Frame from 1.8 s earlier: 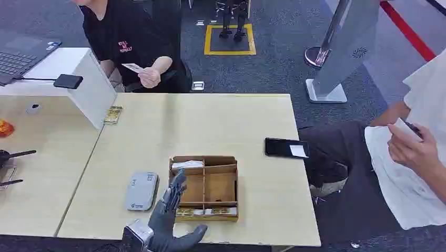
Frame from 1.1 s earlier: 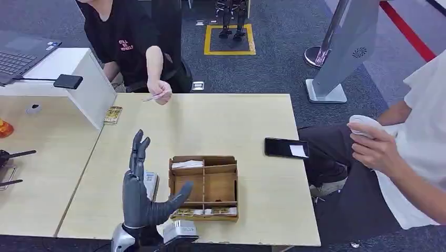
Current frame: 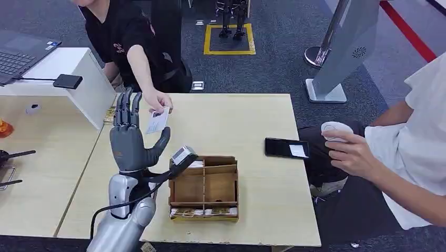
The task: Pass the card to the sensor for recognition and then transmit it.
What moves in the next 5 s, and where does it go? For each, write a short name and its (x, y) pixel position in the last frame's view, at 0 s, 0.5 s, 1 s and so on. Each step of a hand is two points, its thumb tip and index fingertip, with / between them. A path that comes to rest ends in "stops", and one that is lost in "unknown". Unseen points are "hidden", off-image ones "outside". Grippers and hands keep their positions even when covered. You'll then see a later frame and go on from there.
white ID card: (158, 120) (153, 123) (155, 137) (162, 158) (167, 170) (170, 168) (173, 165) (156, 165) (144, 170) (142, 178) (142, 186)
round gray and black controller: (337, 132) (342, 136) (353, 141) (368, 146) (376, 153) (373, 161) (369, 170) (383, 188) (387, 198) (384, 205) (381, 213)
robot hand: (167, 129)/(140, 93) (158, 126)/(148, 113) (159, 137)/(155, 133) (166, 158)/(162, 153) (170, 169)/(167, 164) (170, 166)/(168, 160) (169, 163)/(169, 157) (151, 163)/(152, 156) (139, 168)/(140, 162) (137, 175)/(137, 169) (136, 183)/(136, 177)
right hand of person in black: (161, 111)/(171, 109) (157, 115)/(163, 119) (166, 121)/(172, 126) (184, 127)/(193, 131) (195, 130)/(205, 134) stops
hand of person in white: (347, 132)/(323, 134) (353, 136)/(327, 138) (363, 139)/(338, 142) (378, 143)/(353, 148) (384, 148)/(360, 154) (376, 155)/(355, 162) (369, 162)/(350, 170) (381, 179)/(362, 187) (385, 189)/(368, 198) (381, 197)/(366, 206) (377, 205)/(364, 215)

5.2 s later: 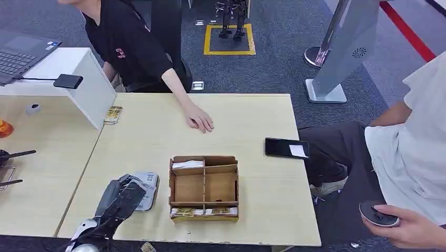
round gray and black controller: (379, 214) (364, 203) (347, 200) (348, 209) (349, 218) (352, 223) (354, 224) (357, 226) (357, 225) (353, 225) (352, 225)
robot hand: (136, 184)/(136, 179) (134, 186)/(135, 180) (135, 180)/(137, 175) (137, 178)/(137, 172) (135, 178)/(134, 171) (131, 178)/(130, 172) (131, 179)/(130, 173) (130, 180)/(129, 174) (129, 182)/(127, 175) stops
hand of person in white: (374, 206)/(362, 216) (360, 196)/(348, 205) (344, 194)/(334, 205) (343, 202)/(334, 215) (344, 211)/(335, 223) (346, 215)/(338, 229) (349, 216)/(340, 230) (351, 218)/(343, 231) (351, 218)/(343, 231) (348, 218)/(341, 232) (347, 218)/(340, 232)

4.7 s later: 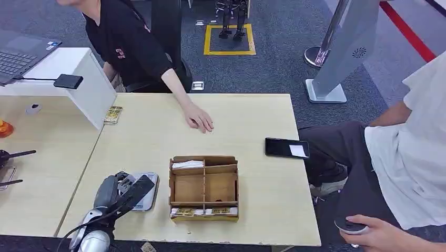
white ID card: (134, 185) (134, 189) (135, 192) (140, 184) (153, 165) (142, 144) (131, 123) (124, 108) (138, 117) (151, 127) (144, 126)
round gray and black controller: (351, 225) (352, 225) (353, 226) (364, 184) (364, 143) (344, 151) (323, 159) (319, 162) (375, 145) (422, 143) (445, 139)
robot hand: (129, 183)/(127, 176) (130, 186)/(128, 180) (131, 189)/(130, 184) (136, 181)/(136, 175) (148, 162)/(151, 156) (139, 143)/(139, 138) (131, 125)/(128, 120) (127, 113)/(118, 104) (144, 128)/(116, 102) (154, 146)/(121, 115) (147, 179)/(159, 144)
right hand of person in black: (196, 127)/(204, 133) (196, 127)/(204, 133) (196, 127)/(204, 133) (195, 127)/(202, 133) (193, 127)/(198, 133) (169, 120)/(173, 126) (144, 113)/(148, 119) (127, 108)/(130, 114) (139, 113)/(142, 119) (150, 126)/(153, 131) (146, 126)/(151, 130)
hand of person in white: (346, 218)/(340, 232) (347, 219)/(341, 232) (348, 219)/(341, 233) (362, 177)/(347, 187) (369, 137)/(346, 148) (348, 144)/(325, 158) (327, 152)/(303, 167) (322, 153)/(297, 170) (380, 135)/(350, 146) (430, 138)/(395, 140) (445, 146)/(424, 130)

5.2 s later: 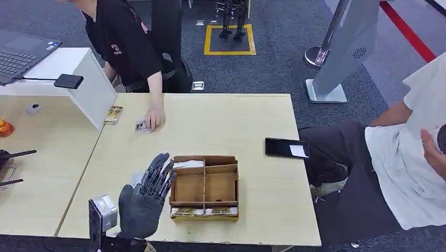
white ID card: (144, 127) (133, 113) (129, 109) (130, 116) stops
round gray and black controller: (445, 140) (437, 137) (431, 139) (416, 143) (408, 146) (405, 149) (398, 150) (388, 152) (378, 155) (372, 158) (372, 162)
robot hand: (128, 187)/(165, 155) (154, 205)/(186, 171) (201, 239)/(188, 179) (201, 234)/(190, 185) (200, 233)/(194, 192) (201, 236)/(200, 203) (200, 235)/(202, 207) (200, 231)/(203, 207) (204, 227)/(208, 206) (204, 222)/(207, 204) (198, 213)/(202, 198)
right hand of person in black: (147, 126)/(152, 130) (136, 111)/(137, 116) (124, 108)/(127, 112) (124, 116)/(127, 121) (124, 119)/(126, 125) stops
hand of person in white: (445, 147)/(423, 130) (443, 140)/(416, 133) (441, 138)/(412, 137) (430, 142)/(400, 143) (424, 146)/(393, 146) (420, 149)/(390, 149) (412, 150)/(384, 152) (402, 151)/(374, 152) (391, 153)/(363, 155) (385, 157)/(360, 160) (386, 161)/(360, 164)

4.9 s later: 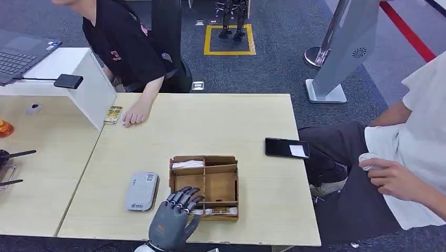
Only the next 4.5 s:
yellow printed card: hidden (185, 212) hidden hidden (190, 195) (185, 162) (181, 129) (166, 116) (147, 107) (128, 99)
round gray and black controller: (371, 162) (375, 163) (378, 162) (385, 155) (413, 127) (367, 132) (322, 137) (323, 141) (335, 145) (348, 148)
robot hand: (199, 213)/(203, 198) (194, 214)/(199, 197) (190, 215)/(194, 206) (187, 216)/(190, 210) (188, 208)/(191, 200) (185, 173)/(186, 167) (182, 139)/(182, 133) (175, 130)/(170, 117) (167, 129)/(157, 105) (158, 127)/(143, 93)
left hand of person in black: outside (110, 68)/(116, 74) (109, 47)/(113, 51) (109, 38)/(114, 41) (108, 36)/(113, 38) outside outside outside outside outside
right hand of person in black: (123, 120)/(126, 127) (123, 120)/(126, 127) (123, 120)/(126, 127) (123, 120)/(126, 127) (123, 120)/(126, 127) (130, 119)/(134, 124) (137, 117)/(143, 122) (137, 110)/(143, 115) (136, 101)/(141, 106) (135, 93)/(139, 97)
hand of person in white: (385, 161)/(360, 164) (389, 162)/(363, 165) (392, 160)/(366, 164) (400, 152)/(374, 157) (428, 123)/(401, 127) (382, 129)/(355, 133) (337, 135)/(310, 139) (333, 136)/(309, 142) (341, 135)/(319, 145) (348, 135)/(328, 147)

